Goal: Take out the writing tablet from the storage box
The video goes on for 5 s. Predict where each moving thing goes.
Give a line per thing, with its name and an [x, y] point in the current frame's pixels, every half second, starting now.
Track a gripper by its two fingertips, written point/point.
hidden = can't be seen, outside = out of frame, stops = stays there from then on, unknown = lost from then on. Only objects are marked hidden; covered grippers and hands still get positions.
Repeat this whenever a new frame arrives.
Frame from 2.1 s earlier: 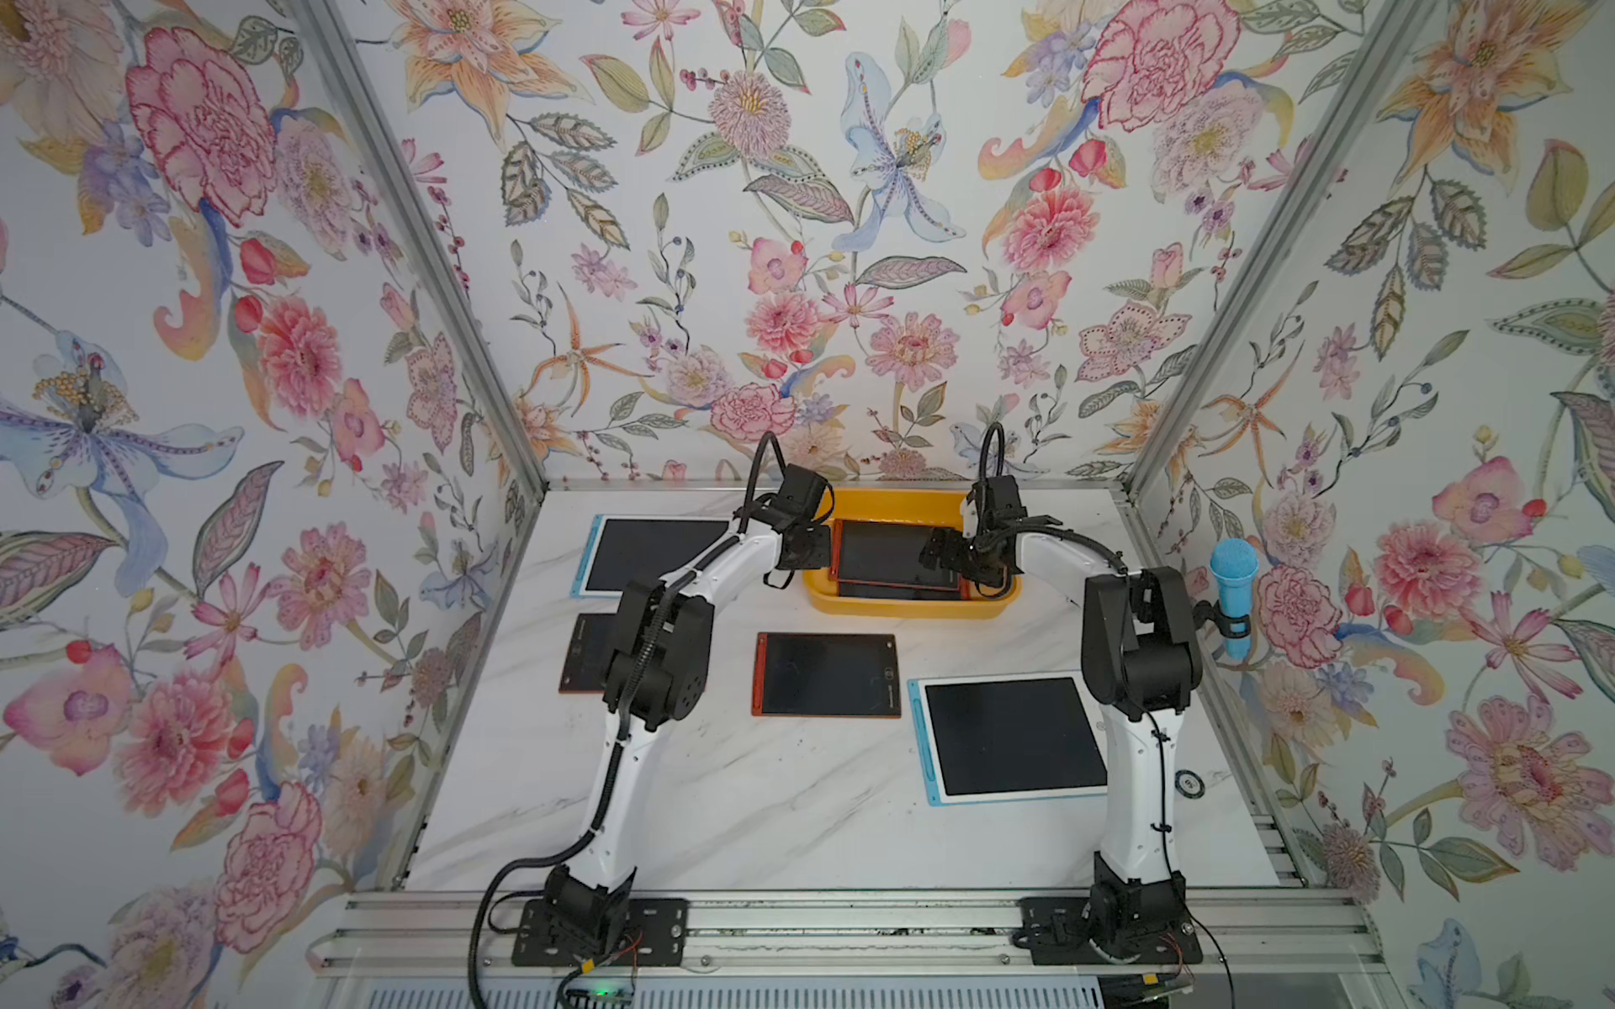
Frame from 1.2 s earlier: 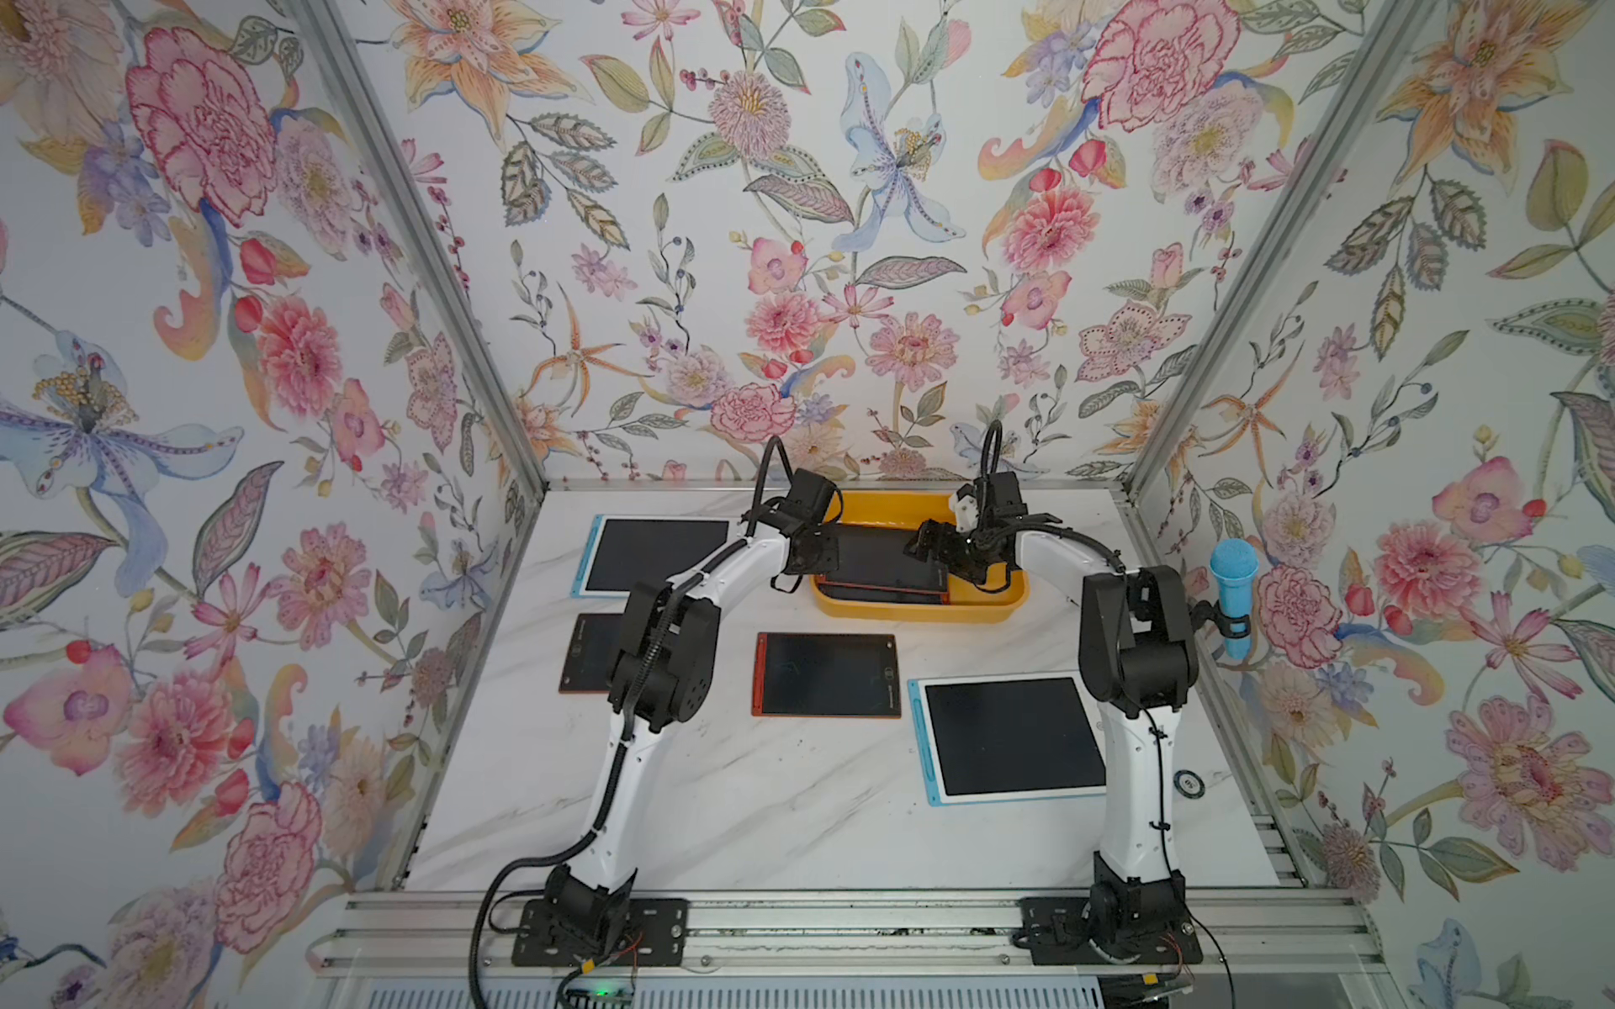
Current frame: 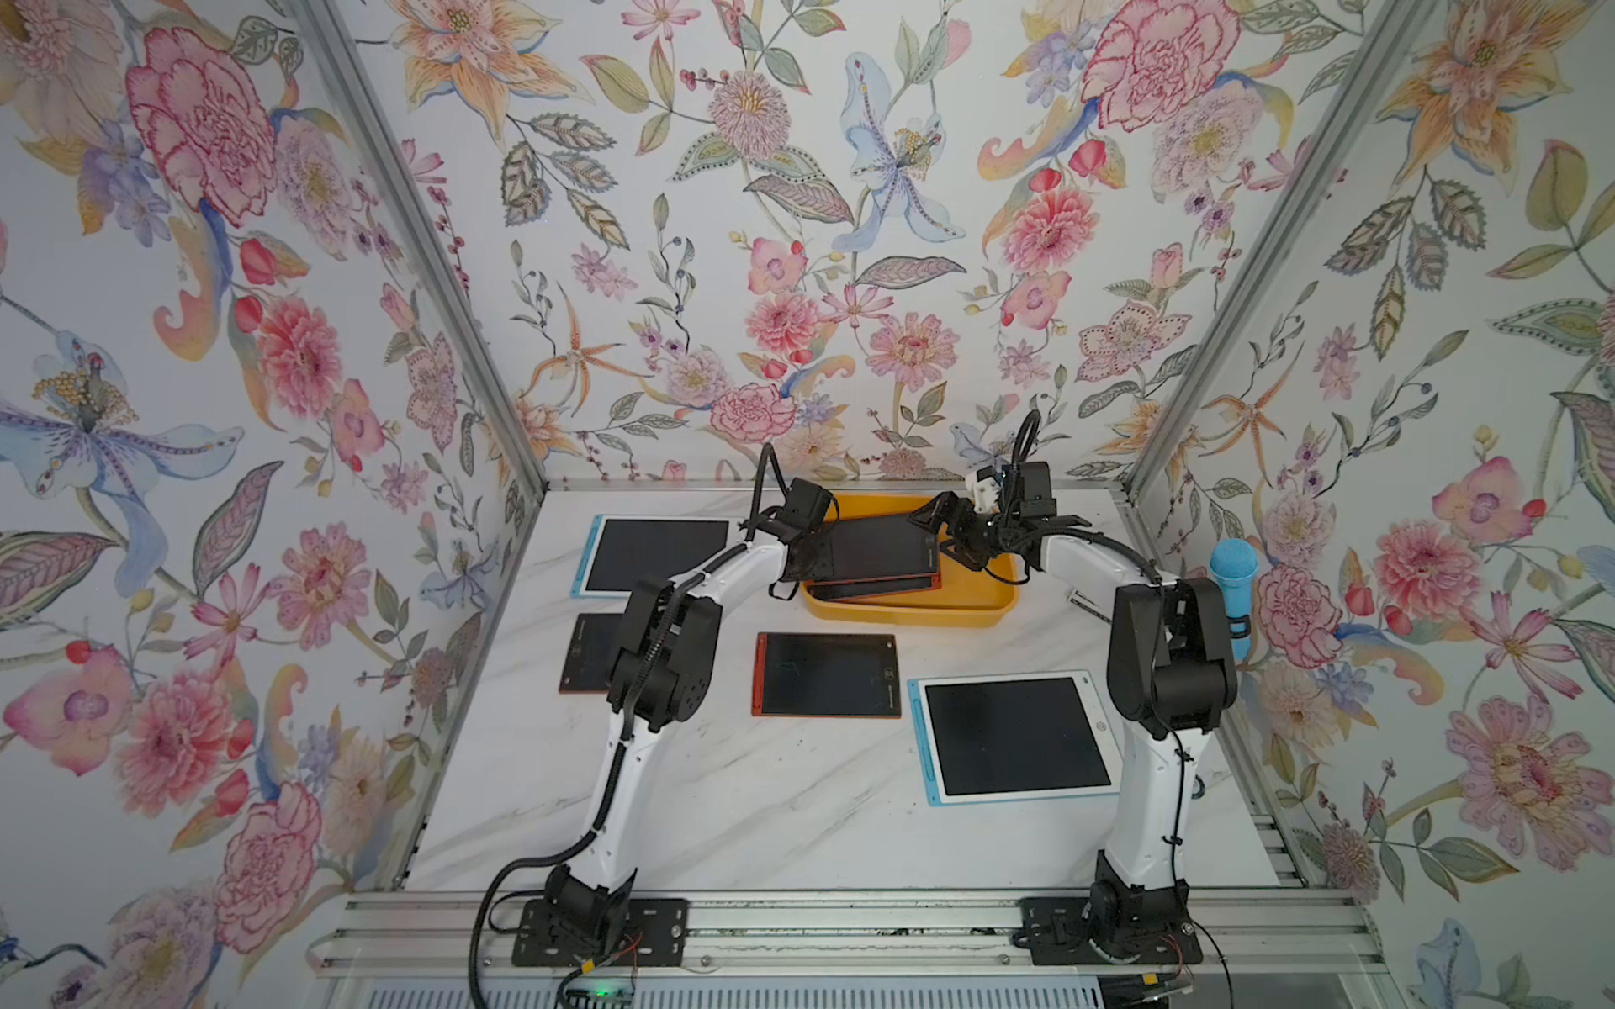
robot's right gripper: [907, 518]/[935, 546] [906, 518]/[935, 549] [904, 513]/[934, 544] [899, 509]/[931, 538] [896, 508]/[930, 536] [890, 505]/[927, 530] [874, 505]/[920, 522] [861, 537]/[910, 551] [917, 516]/[969, 534] [912, 529]/[962, 542] [915, 531]/[959, 544]

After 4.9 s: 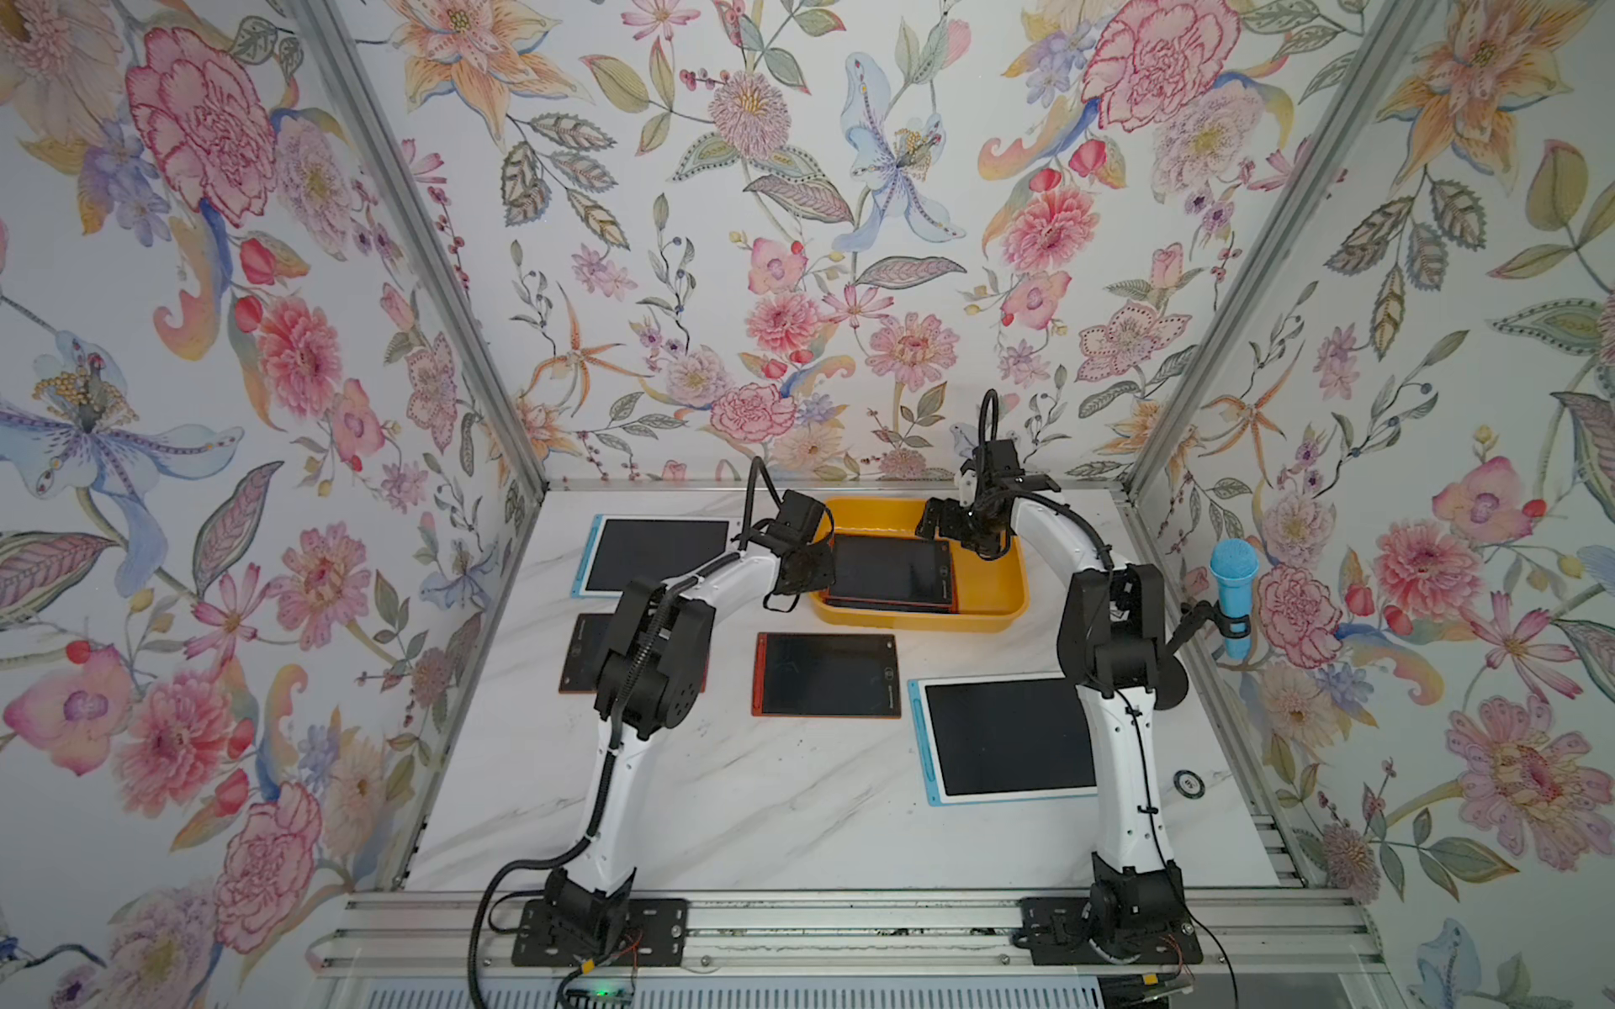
red-edged writing tablet: [888, 570] [888, 570] [887, 568] [885, 567] [883, 565] [886, 565] [886, 558] [885, 553] [892, 545] [914, 534] [921, 527]
red-edged writing tablet: [891, 578] [891, 578] [891, 578] [891, 578] [891, 578] [893, 578] [895, 578] [896, 577] [905, 573] [926, 568] [929, 568]
robot's left gripper: [814, 577]/[825, 575] [814, 577]/[825, 575] [814, 577]/[825, 575] [814, 577]/[826, 575] [813, 579]/[824, 576] [814, 579]/[825, 576] [816, 575]/[826, 573] [816, 577]/[822, 575] [814, 576]/[818, 575] [810, 565]/[817, 563] [800, 545]/[822, 538]
robot's right gripper: [916, 531]/[961, 544] [908, 532]/[949, 544] [905, 534]/[946, 546] [902, 537]/[942, 548] [897, 517]/[933, 530] [891, 542]/[924, 557] [912, 538]/[932, 549] [918, 554]/[927, 559] [925, 548]/[927, 549] [955, 530]/[956, 531] [965, 527]/[966, 528]

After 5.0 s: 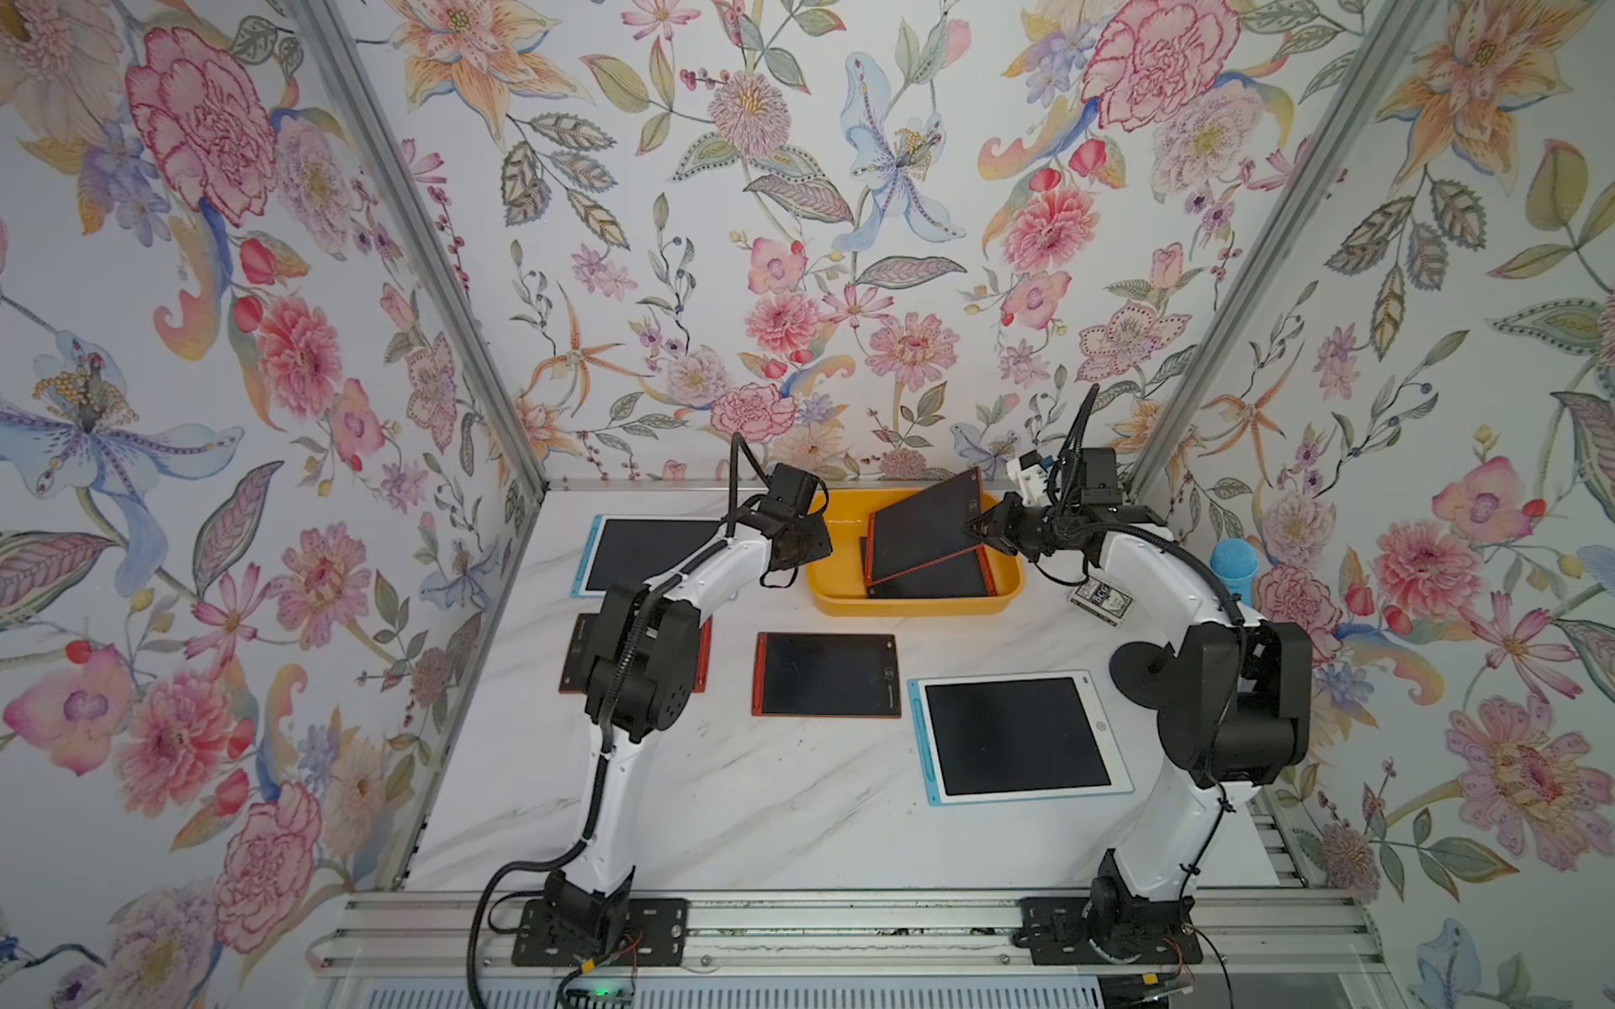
red-edged writing tablet: [921, 527] [918, 517] [788, 652] [687, 719] [627, 761] [616, 776] stops
robot's left gripper: [801, 548]/[821, 541] [755, 528]/[814, 510] [687, 557]/[756, 537] [652, 613]/[722, 594] [645, 633]/[715, 615] [645, 640]/[716, 624] [645, 650]/[715, 633] [647, 652]/[716, 635] [648, 650]/[717, 632] [661, 621]/[731, 607] [748, 553]/[815, 545]
robot's right gripper: [964, 527]/[965, 528] [967, 526]/[968, 527] [846, 662]/[847, 662] [733, 739]/[735, 739] [665, 780]/[666, 781] [656, 796]/[659, 797] [653, 797]/[671, 809] [662, 788]/[701, 810] [651, 767]/[710, 788] [739, 711]/[801, 725] [941, 583]/[994, 608]

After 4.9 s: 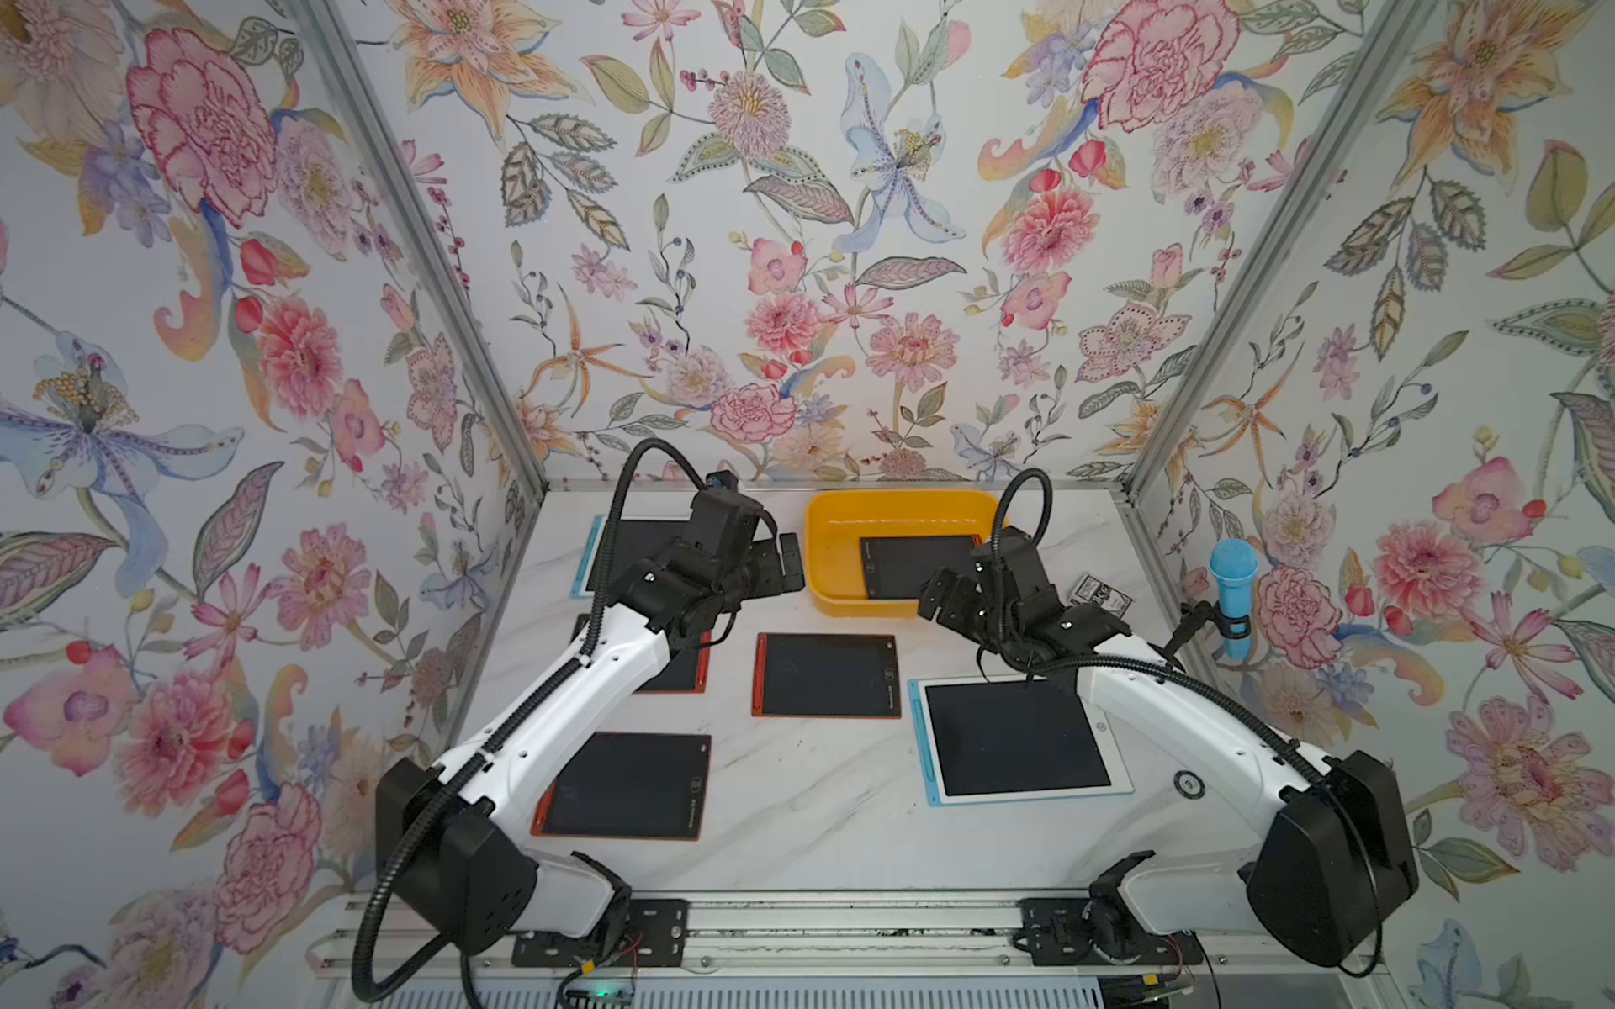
robot's left gripper: [731, 564]/[799, 554] [818, 525]/[879, 520] [845, 524]/[903, 523] [846, 548]/[901, 546] [842, 563]/[894, 556] [836, 561]/[887, 552] [831, 563]/[881, 553] [839, 572]/[889, 562] [867, 584]/[916, 570] [874, 577]/[919, 554] [881, 558]/[920, 527]
robot's right gripper: [920, 591]/[972, 616] [995, 564]/[1044, 585] [993, 550]/[1027, 558] [995, 550]/[1017, 554] [999, 554]/[1004, 554] stops

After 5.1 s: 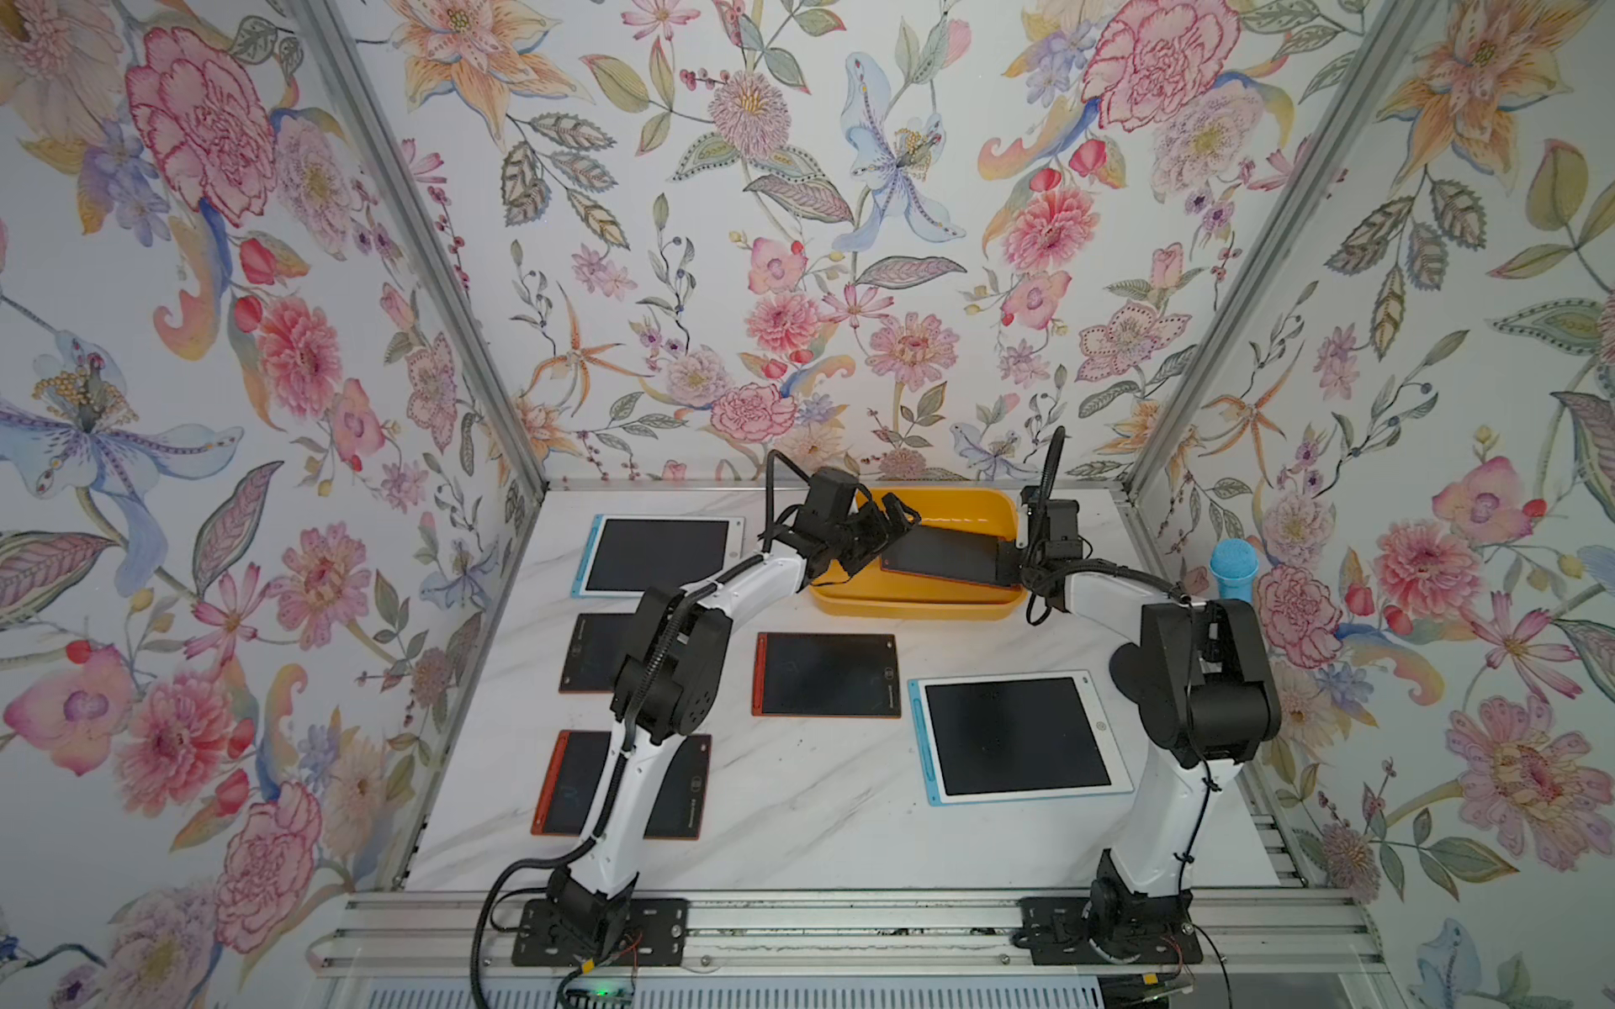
red-edged writing tablet: [949, 555] [939, 555] [926, 557] [921, 560] [920, 556] [922, 551] [924, 545] [921, 536] [921, 525] [903, 527] [868, 600]
robot's left gripper: [883, 549]/[922, 518] [918, 553]/[953, 521] [898, 551]/[935, 523] [884, 560]/[917, 540] [874, 562]/[894, 552] [883, 553]/[887, 551] [885, 543]/[888, 542] [882, 539]/[885, 538] [878, 527]/[881, 525] [851, 529]/[854, 527] [802, 606]/[805, 604]
robot's right gripper: [1010, 554]/[1014, 554] [993, 553]/[996, 553] [993, 553]/[996, 553] [994, 554]/[996, 554] [995, 555]/[999, 555] [998, 560]/[1001, 560] [998, 554]/[1001, 554] [994, 558]/[1005, 560] [983, 534]/[1038, 541] [982, 526]/[1043, 530] [1002, 528]/[1066, 535]

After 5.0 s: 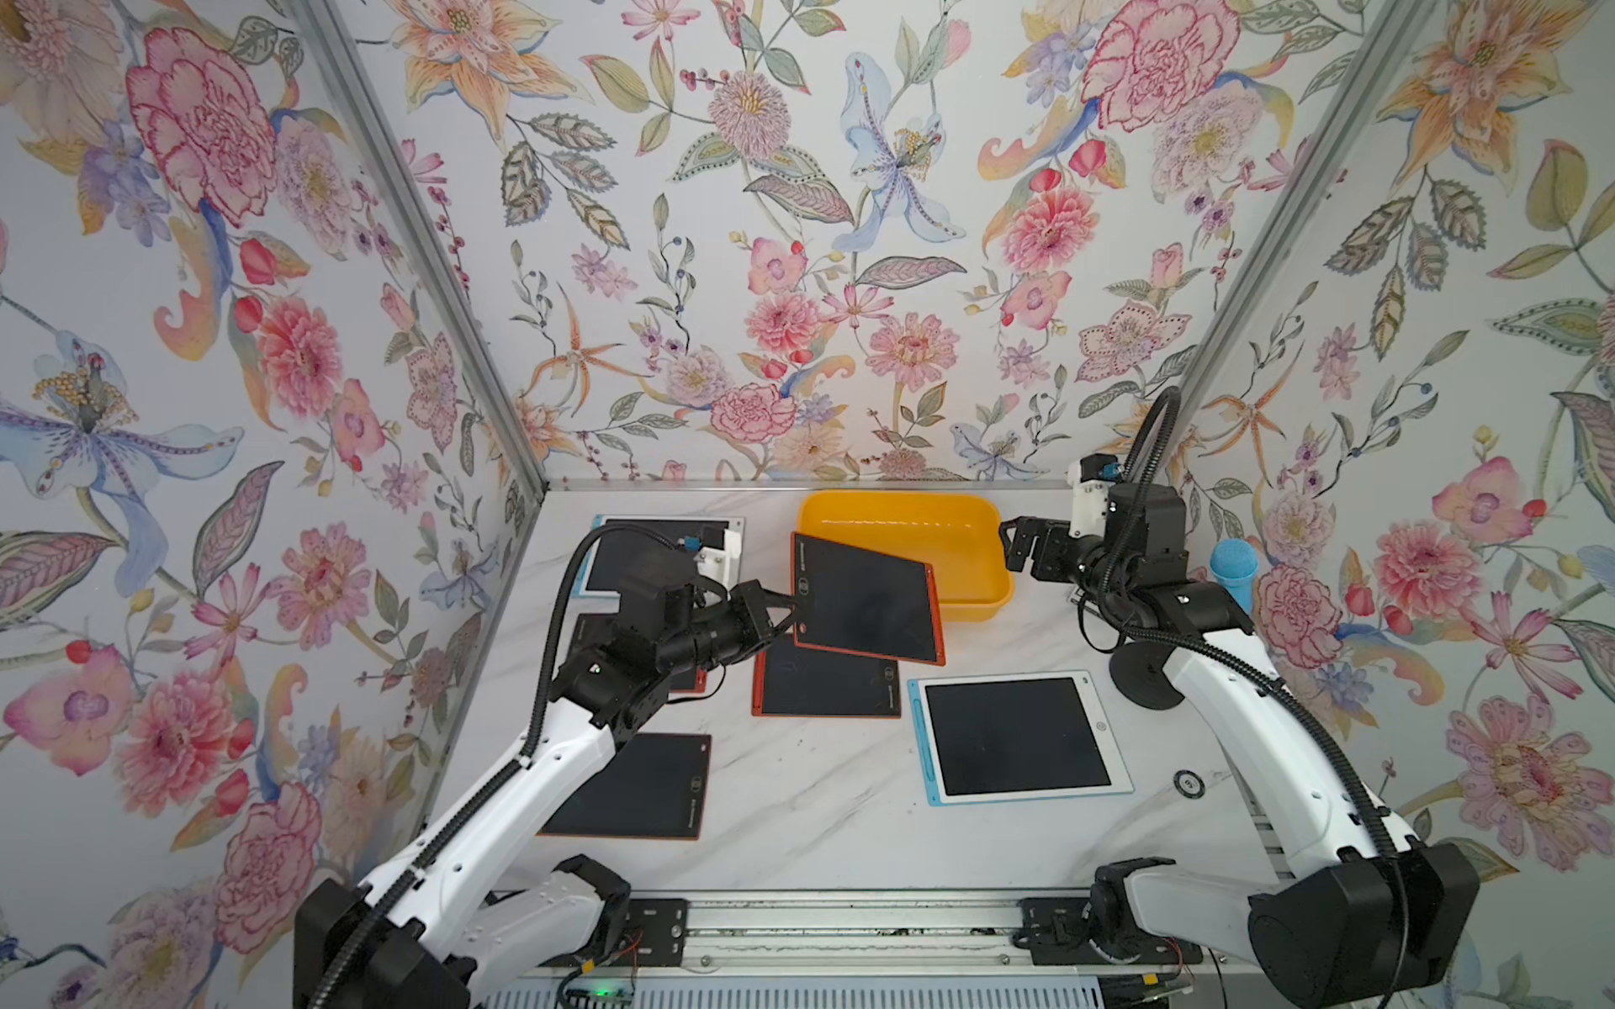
red-edged writing tablet: [868, 600] [845, 716] [838, 756] [836, 781] stops
robot's left gripper: [803, 606]/[805, 604] [777, 720]/[780, 718] [765, 776]/[767, 774] [753, 799]/[761, 790] [737, 808]/[760, 786] [705, 716]/[756, 691] [645, 612]/[713, 605] [578, 606]/[652, 601] [561, 635]/[632, 626] [571, 641]/[639, 635] [575, 634]/[642, 630]
robot's right gripper: [1002, 528]/[1066, 535] [981, 570]/[1042, 577] [978, 583]/[1040, 591] [976, 590]/[1037, 598] [976, 593]/[1037, 601] [988, 593]/[1051, 603] [1003, 592]/[1065, 601] [1009, 600]/[1073, 601] [1023, 609]/[1088, 611] [1035, 619]/[1100, 621] [1029, 631]/[1093, 634]

